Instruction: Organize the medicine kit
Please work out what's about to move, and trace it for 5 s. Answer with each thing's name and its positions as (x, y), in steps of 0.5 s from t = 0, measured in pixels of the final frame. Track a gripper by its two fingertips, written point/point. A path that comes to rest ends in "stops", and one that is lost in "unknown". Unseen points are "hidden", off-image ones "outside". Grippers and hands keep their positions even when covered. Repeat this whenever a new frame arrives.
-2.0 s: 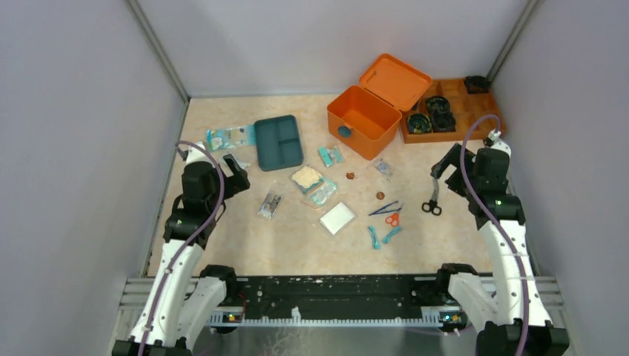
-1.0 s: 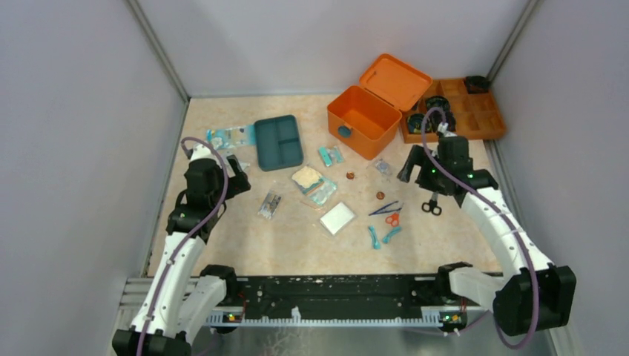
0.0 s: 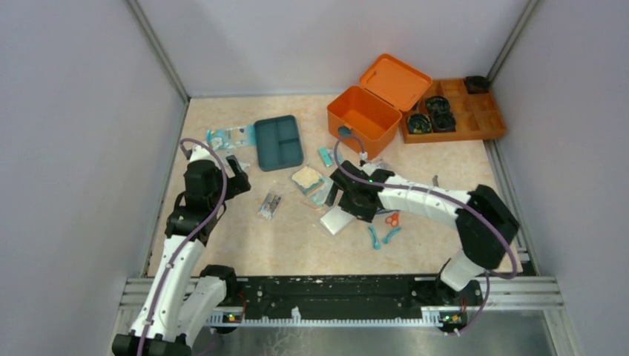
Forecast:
white gauze pad packet: (337, 218) (334, 223) (335, 225) (340, 221) (352, 182) (365, 129) stops
right gripper: (328, 204)/(346, 212) (323, 208)/(345, 218) (325, 210)/(346, 220) (334, 208)/(349, 214) (349, 170)/(360, 174) (359, 117)/(371, 119) (369, 109)/(384, 112) (411, 162)/(426, 169) (387, 206)/(401, 210) (363, 208)/(379, 210) (351, 186)/(365, 187)

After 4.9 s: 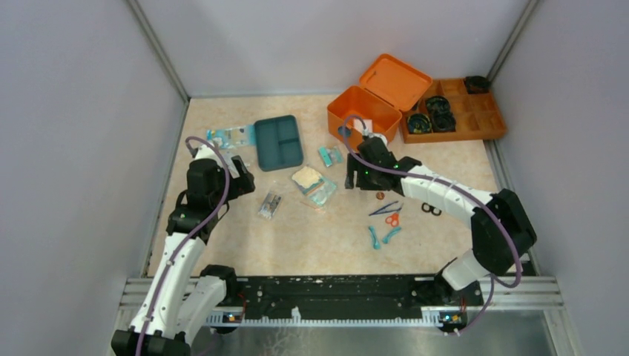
small clear bag with grey contents: hidden hidden hidden (381, 166) (387, 161) (391, 137) (382, 124) (379, 133) stops
left gripper: (236, 156)/(221, 163) (237, 156)/(222, 163) (237, 156)/(223, 163) (238, 156)/(223, 163) (238, 156)/(223, 163) (239, 153)/(224, 160) (241, 147)/(226, 154) (243, 141)/(229, 148) (248, 141)/(233, 149) (252, 146)/(237, 153) (253, 147)/(238, 153)
right gripper: (348, 188)/(362, 189) (361, 181)/(373, 182) (375, 171)/(387, 174) (383, 165)/(392, 169) (393, 160)/(395, 163) (397, 132)/(400, 135) (367, 109)/(374, 112) (327, 137)/(341, 136) (316, 162)/(329, 157) (322, 161)/(331, 157) (327, 161)/(332, 159)

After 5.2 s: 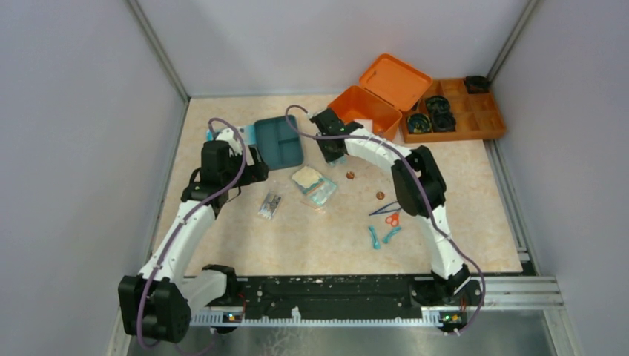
small teal packet: (335, 157) (340, 113) (368, 102) (360, 127) hidden hidden hidden hidden hidden hidden hidden
clear bag of white and teal wipes: (321, 194) (321, 194) (321, 194) (321, 194) (321, 194) (321, 194) (321, 194) (319, 196) (320, 194) (319, 183) (319, 181)
right gripper: (328, 161)/(333, 160) (339, 116)/(343, 118) (369, 99)/(375, 102) (360, 117)/(371, 119) (327, 145)/(338, 147) (320, 166)/(331, 165) (314, 174)/(324, 171) (312, 178)/(318, 176) (314, 174)/(318, 173) (315, 164)/(319, 164) (318, 164)/(321, 165)

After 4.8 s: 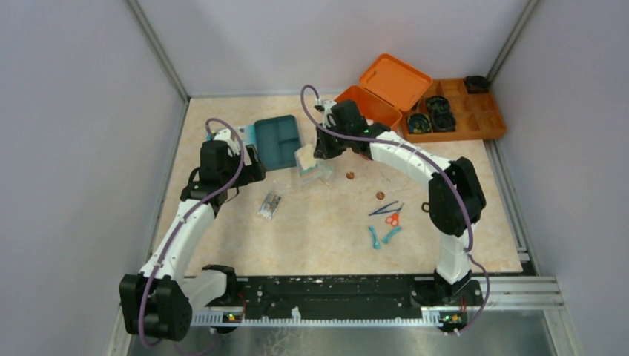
bag of cream gloves: (308, 159) (313, 181) (326, 200) (327, 207) (326, 208) (325, 203) (323, 189) (320, 175) (347, 117) (364, 119) (361, 125)
clear bag of white and teal wipes: (317, 174) (322, 190) (344, 198) (350, 200) (350, 200) (349, 199) (347, 196) stops
right gripper: (314, 156)/(318, 157) (322, 176)/(326, 176) (335, 193)/(339, 192) (335, 197)/(344, 195) (331, 199)/(342, 196) (329, 195)/(339, 192) (328, 178)/(335, 178) (327, 162)/(332, 164) (360, 106)/(363, 109) (375, 93)/(384, 99) (382, 103)/(394, 110)

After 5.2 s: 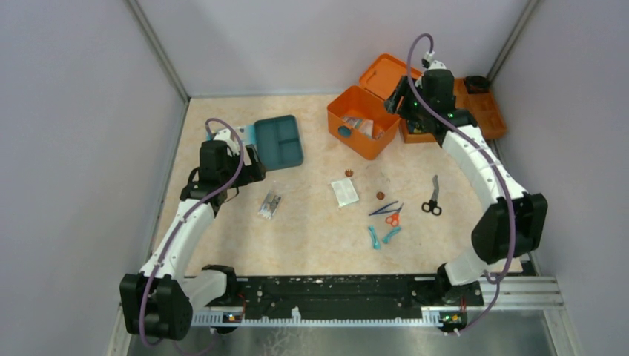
clear bag of white and teal wipes: (345, 192) (345, 192) (345, 192) (345, 192) (344, 192) (342, 193) (340, 178) (342, 132) (360, 102) (368, 122) (371, 130)
right gripper: (386, 108)/(398, 115) (368, 134)/(382, 140) (355, 164)/(370, 167) (350, 190)/(363, 189) (349, 196)/(359, 194) (351, 196)/(356, 195) (347, 180)/(351, 182) (351, 133)/(354, 136) (366, 102)/(370, 105) (371, 111)/(381, 114) (376, 115)/(389, 119)

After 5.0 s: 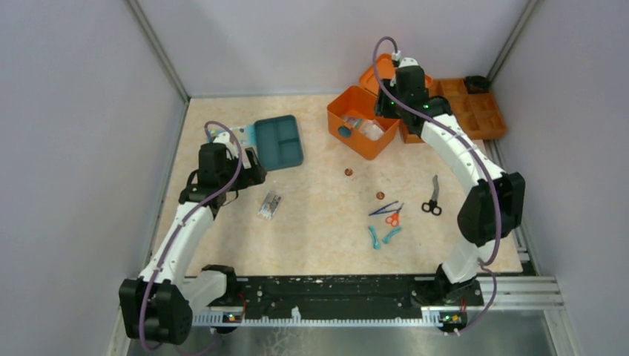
left gripper: (250, 149)/(236, 156) (250, 149)/(236, 156) (246, 141)/(232, 148) (224, 126)/(212, 135) (219, 120)/(207, 130) (205, 117)/(194, 126) (194, 122)/(185, 132) (189, 114)/(179, 125) (191, 109)/(181, 121) (217, 132)/(209, 140) (220, 145)/(218, 148)
right gripper: (376, 114)/(389, 118) (371, 132)/(385, 137) (375, 150)/(391, 156) (374, 155)/(390, 161) (373, 158)/(388, 164) (368, 161)/(383, 168) (366, 162)/(381, 169) stops

